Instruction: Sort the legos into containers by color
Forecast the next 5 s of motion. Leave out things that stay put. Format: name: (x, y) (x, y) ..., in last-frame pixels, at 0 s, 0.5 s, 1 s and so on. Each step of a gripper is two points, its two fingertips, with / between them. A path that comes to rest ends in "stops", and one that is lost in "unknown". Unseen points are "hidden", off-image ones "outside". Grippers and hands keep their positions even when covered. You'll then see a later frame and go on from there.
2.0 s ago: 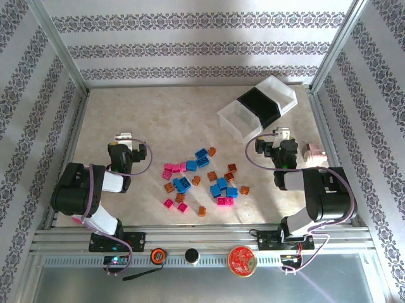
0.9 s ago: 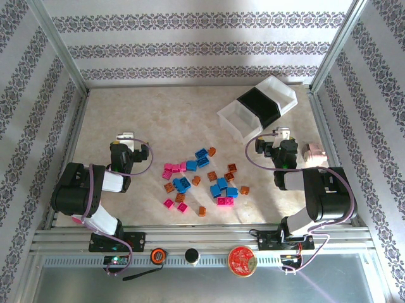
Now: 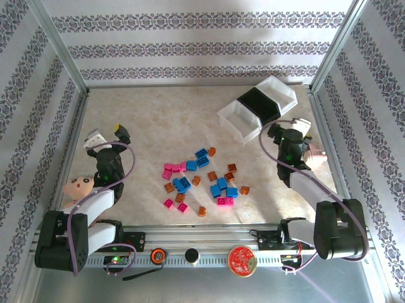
white and black three-bin tray: (258, 109) (258, 109) (256, 109) (249, 112) (244, 114) (227, 120) (212, 125) (206, 127) stops
robot's left gripper: (96, 138)/(116, 126) (104, 138)/(116, 125) (123, 126)/(135, 117) (145, 132)/(157, 126) (150, 135)/(161, 131) (148, 137)/(160, 133) (147, 137)/(159, 133) (146, 137)/(161, 133) (147, 146)/(163, 142) (148, 151)/(163, 146) (147, 151)/(163, 146)
robot's right gripper: (280, 123)/(301, 133) (271, 109)/(285, 118) (245, 111)/(259, 116) (236, 119)/(247, 119) (230, 117)/(237, 118) (210, 121)/(214, 122) (192, 127)/(195, 127) (184, 123)/(197, 125) (217, 157)/(233, 156) (225, 164)/(238, 163) (228, 166)/(235, 166)

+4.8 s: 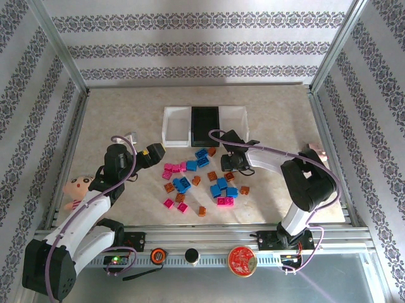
pink lego brick: (176, 168) (176, 168) (176, 168) (176, 168) (176, 168) (178, 167) (185, 154) stops
robot's left gripper: (147, 152)/(163, 147) (146, 151)/(162, 146) (145, 157)/(161, 151) (148, 168)/(164, 162) (157, 174)/(173, 172) (163, 170)/(175, 169) (163, 175)/(175, 175) (161, 175)/(174, 176) (164, 174)/(172, 175) (162, 177)/(172, 178) (163, 178)/(170, 178)
robot's right gripper: (226, 166)/(237, 166) (228, 158)/(234, 158) (227, 121)/(233, 121) (224, 120)/(236, 121) (223, 134)/(235, 134) (224, 133)/(236, 134) (225, 134)/(237, 135) stops

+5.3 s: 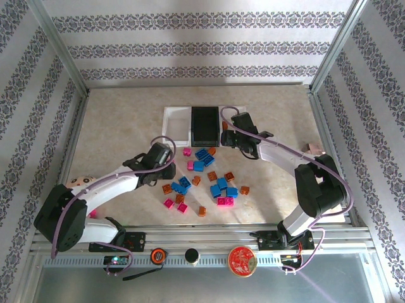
orange lego brick: (244, 190) (244, 190) (244, 190) (244, 190) hidden hidden hidden (237, 134) hidden hidden (237, 135)
robot's left gripper: (165, 170)/(172, 170) (175, 131)/(181, 131) (169, 120)/(181, 118) (166, 135)/(184, 132) (157, 158)/(175, 155) (154, 160)/(173, 156) (152, 161)/(171, 158) (147, 167)/(166, 163) (145, 170)/(165, 166) (155, 171)/(173, 170) (164, 163)/(176, 163)
robot's right gripper: (225, 138)/(237, 139) (231, 147)/(243, 149) (237, 158)/(250, 160) (238, 173)/(251, 174) (240, 185)/(253, 187) (241, 188)/(248, 189) (232, 151)/(238, 152) (227, 119)/(235, 121) (228, 122)/(239, 123) (222, 151)/(234, 151) (226, 153)/(238, 154)

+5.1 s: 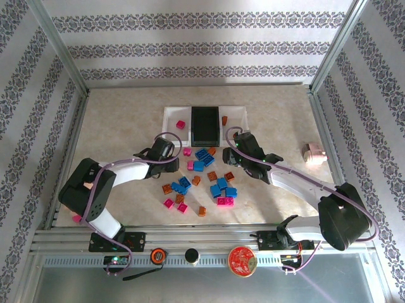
robot's left gripper: (165, 163)/(175, 164) (169, 157)/(174, 157) (176, 122)/(182, 122) (168, 120)/(185, 118) (158, 143)/(176, 140) (153, 164)/(171, 161) (153, 168)/(171, 164) (153, 168)/(171, 164) (152, 169)/(170, 165) (150, 169)/(168, 165) (148, 173)/(167, 169)
robot's right gripper: (226, 153)/(238, 154) (227, 153)/(239, 154) (229, 158)/(240, 159) (233, 159)/(246, 160) (227, 161)/(241, 161) (224, 185)/(234, 182) (225, 190)/(239, 189) (227, 192)/(238, 191) (232, 172)/(241, 172) (206, 127)/(214, 126) (197, 123)/(209, 122)

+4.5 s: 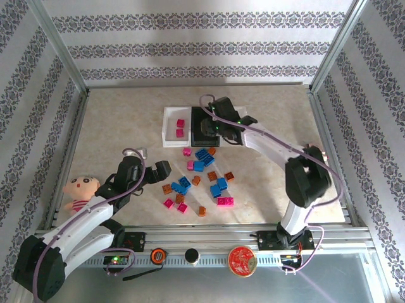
pink lego brick: (190, 165) (190, 165) (190, 165) (190, 165) (190, 165) (190, 165) hidden hidden (190, 157) hidden (190, 157)
robot's left gripper: (150, 169)/(168, 165) (148, 173)/(167, 169) (164, 172)/(182, 173) (172, 176)/(190, 185) (169, 183)/(186, 191) (170, 185)/(187, 193) (174, 186)/(187, 193) (177, 184)/(188, 190) (181, 160)/(191, 163) (173, 154)/(190, 158) (151, 155)/(170, 154)
robot's right gripper: (206, 126)/(214, 126) (197, 123)/(209, 122) (208, 133)/(221, 132) (216, 143)/(229, 143) (218, 144)/(230, 145) (219, 144)/(232, 145) (219, 144)/(232, 145) (220, 144)/(232, 145) (224, 144)/(237, 145) (226, 148)/(239, 149) (225, 150)/(238, 151)

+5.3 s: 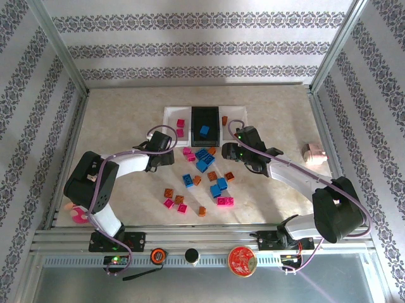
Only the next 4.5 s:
robot's left gripper: (152, 158)/(169, 157) (158, 155)/(171, 154) (189, 124)/(201, 124) (195, 115)/(212, 116) (178, 116)/(200, 116) (161, 157)/(181, 157) (158, 161)/(178, 160) (156, 161)/(176, 160) (155, 162)/(175, 161) (153, 164)/(173, 162)
robot's right gripper: (225, 150)/(238, 151) (226, 150)/(239, 151) (228, 154)/(241, 156) (230, 159)/(243, 160) (225, 164)/(238, 164) (220, 192)/(233, 189) (214, 197)/(226, 193) (208, 193)/(218, 189) (208, 189)/(215, 187) (201, 133)/(208, 132)

